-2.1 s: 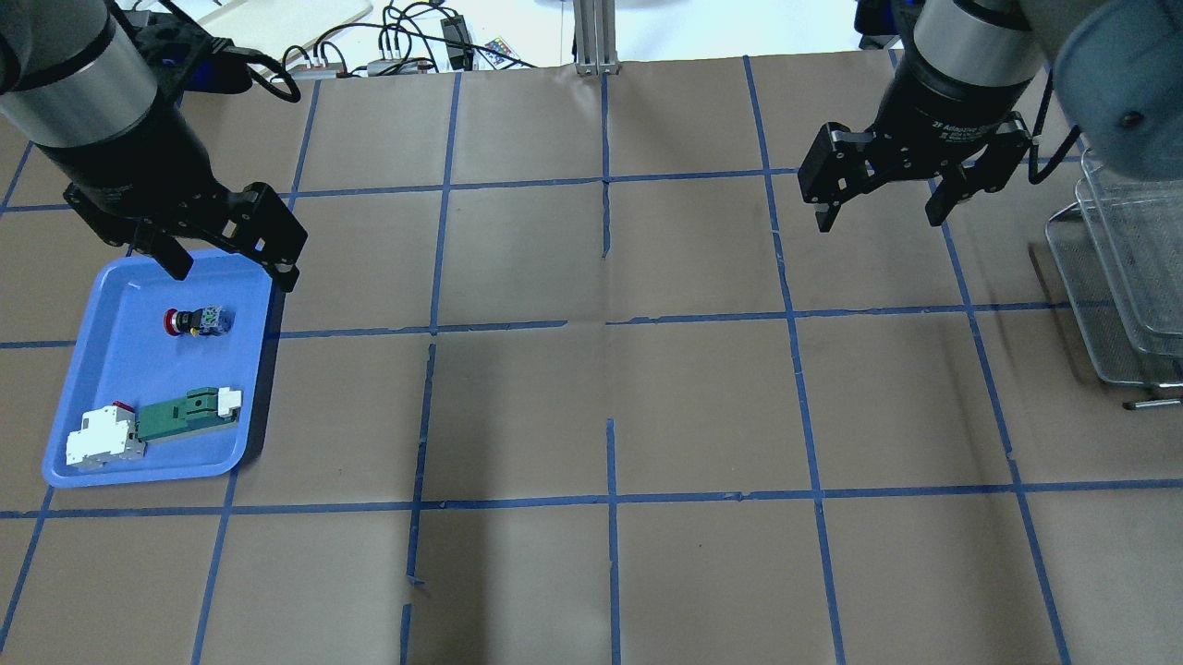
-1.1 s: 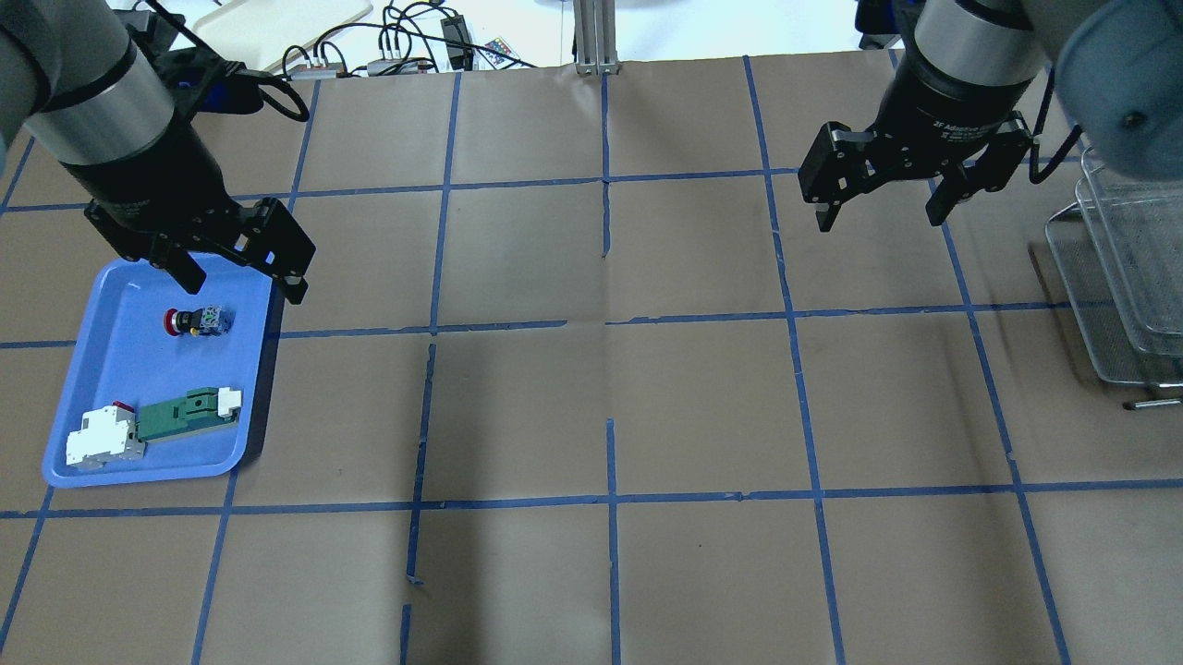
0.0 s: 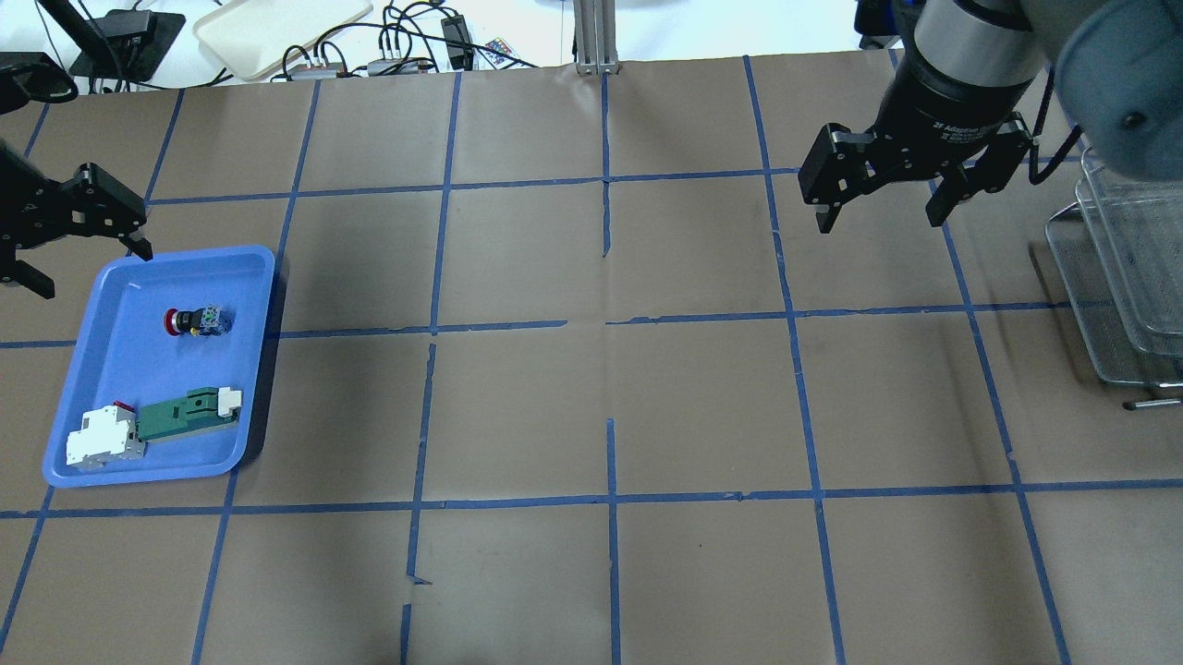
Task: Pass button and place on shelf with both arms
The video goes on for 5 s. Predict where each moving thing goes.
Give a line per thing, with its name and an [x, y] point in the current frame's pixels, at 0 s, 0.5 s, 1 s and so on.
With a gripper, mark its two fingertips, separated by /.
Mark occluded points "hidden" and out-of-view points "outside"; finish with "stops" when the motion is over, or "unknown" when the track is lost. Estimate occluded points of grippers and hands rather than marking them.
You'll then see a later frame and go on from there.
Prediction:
red-capped push button: [194, 321] [194, 321] [194, 321] [194, 321] [194, 321] [194, 321] [194, 321] [194, 321] [191, 316] [211, 285] [295, 242]
robot's left gripper: [56, 290]/[146, 255] [36, 296]/[105, 241] [51, 297]/[97, 235] [106, 310]/[126, 246] [137, 328]/[148, 267] [163, 338]/[172, 281] [172, 344]/[182, 289] [181, 341]/[188, 299] [182, 332]/[186, 307] [186, 302]/[190, 276] [287, 249]/[291, 221]

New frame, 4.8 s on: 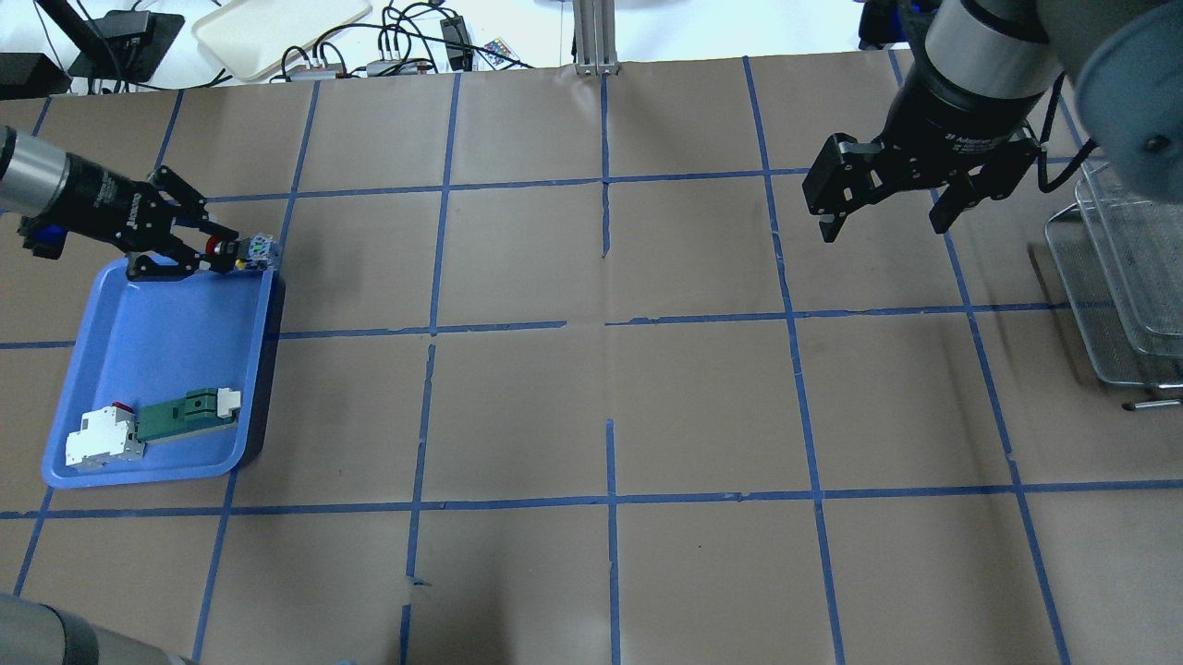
red-capped push button: [240, 251] [382, 227] [521, 206] [609, 218] [683, 227] [707, 225] [718, 227] [730, 227] [742, 226] stops
robot's left gripper: [235, 267]/[239, 239] [378, 232]/[380, 203] [504, 225]/[503, 196] [602, 237]/[597, 206] [661, 250]/[654, 217] [682, 249]/[674, 215] [691, 252]/[683, 218] [705, 253]/[696, 218] [716, 255]/[706, 219] stops
robot's right gripper: [831, 233]/[934, 225] [844, 232]/[942, 211] [864, 228]/[941, 193] [870, 244]/[917, 186] [857, 265]/[864, 187] [848, 282]/[832, 198] [813, 285]/[794, 202] [785, 265]/[772, 181] [763, 262]/[753, 179] [758, 265]/[749, 183] [756, 269]/[748, 193]

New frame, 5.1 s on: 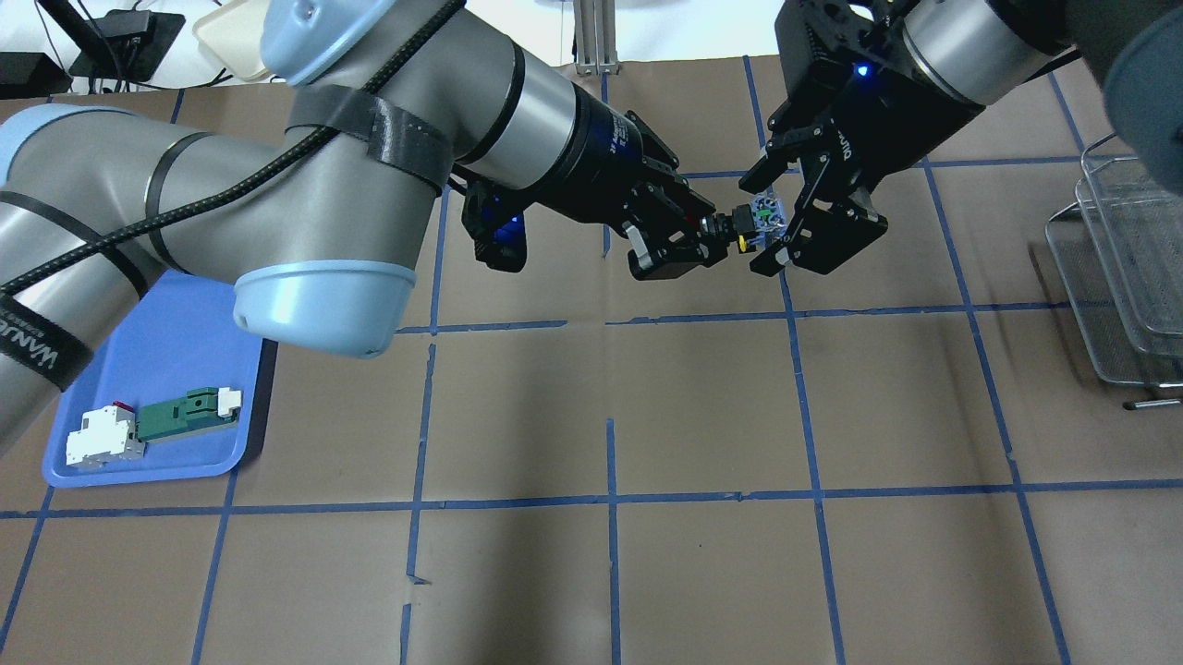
red-capped push button: [749, 225] [750, 225] [751, 224] [752, 224] [824, 215] [897, 206] [996, 203] [1139, 222] [1173, 230] stops
robot's left gripper: [720, 256]/[709, 218] [726, 254]/[715, 216] [727, 253]/[716, 215] [725, 250]/[714, 211] [722, 257]/[699, 178] [687, 243]/[668, 159] [528, 216]/[527, 134] [324, 258]/[368, 185] [203, 275]/[284, 223] [172, 267]/[270, 250] [212, 276]/[307, 276]
robot's right gripper: [756, 270]/[748, 194] [758, 279]/[749, 206] [751, 261]/[746, 221] [751, 259]/[746, 219] [751, 256]/[747, 216] [830, 249]/[826, 212] [1015, 224]/[1011, 191] outside/[1177, 206] outside outside outside

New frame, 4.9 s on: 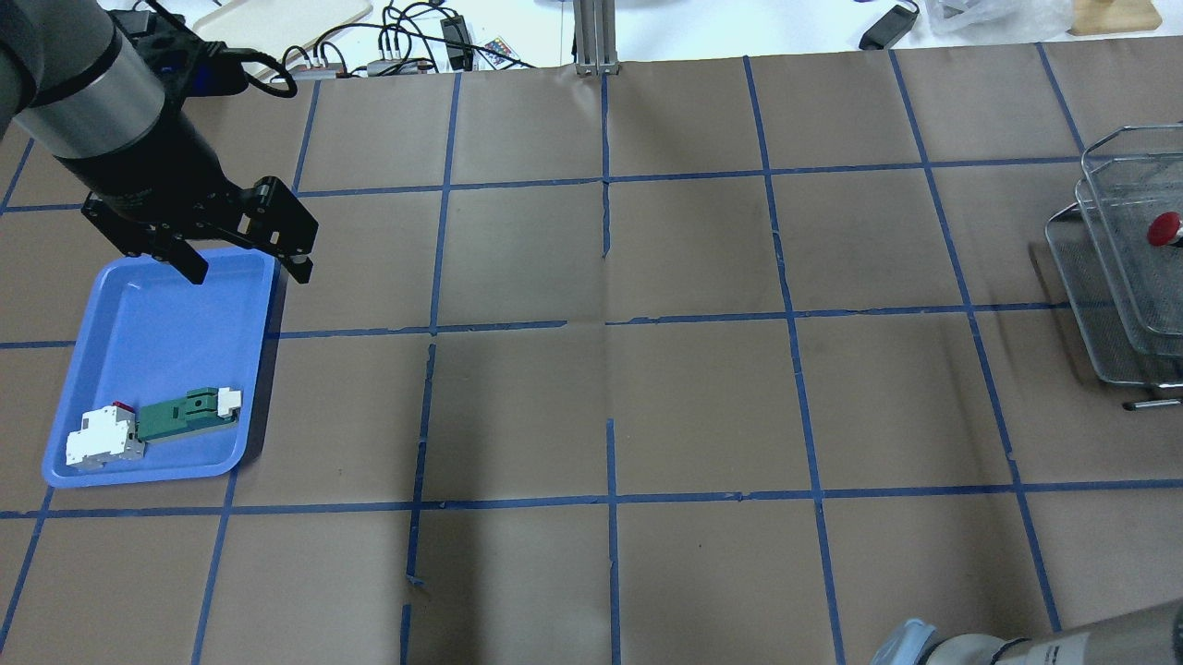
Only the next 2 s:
robot's right gripper: outside [1128, 197]/[1139, 126] [923, 191]/[969, 127] [837, 179]/[916, 138] [834, 152]/[931, 138]

